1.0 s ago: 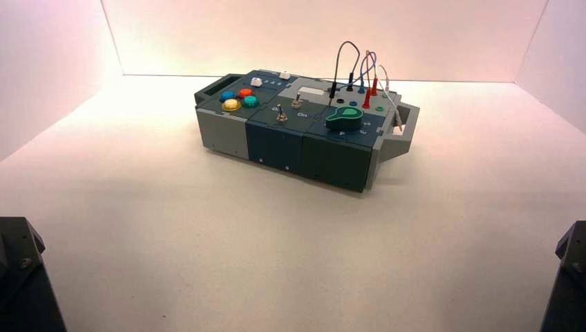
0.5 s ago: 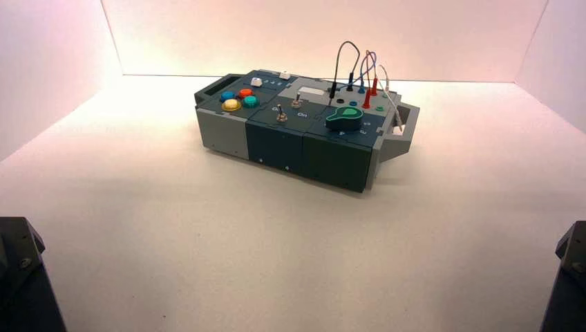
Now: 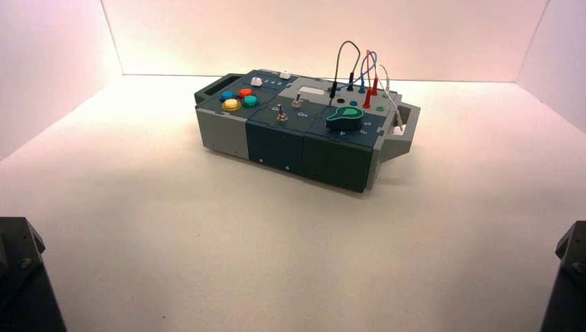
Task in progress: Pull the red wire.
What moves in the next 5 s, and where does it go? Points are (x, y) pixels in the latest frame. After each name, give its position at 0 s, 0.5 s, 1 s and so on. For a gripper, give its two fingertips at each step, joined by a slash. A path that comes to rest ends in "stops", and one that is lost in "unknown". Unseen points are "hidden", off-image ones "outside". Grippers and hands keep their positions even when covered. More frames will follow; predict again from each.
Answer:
robot's right gripper: outside outside outside (446, 11)/(479, 7) (409, 34)/(447, 28) (384, 50)/(431, 46) (369, 76)/(415, 71) (356, 87)/(400, 82) (352, 91)/(394, 84) (357, 93)/(397, 83) (357, 94)/(396, 82)

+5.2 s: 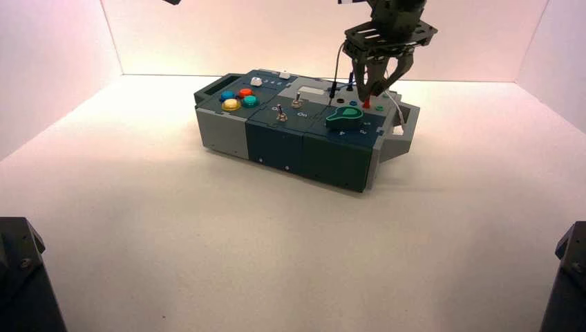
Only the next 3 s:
red wire with plugs: (370, 83) (370, 83) (370, 83) (370, 83) (374, 77) (377, 73) (376, 85)
robot's right gripper: (355, 96)/(393, 84) (355, 100)/(390, 89) (368, 96)/(379, 93) (371, 95)/(378, 92) (375, 83)/(382, 81) (379, 73)/(391, 70) (356, 79)/(412, 70)

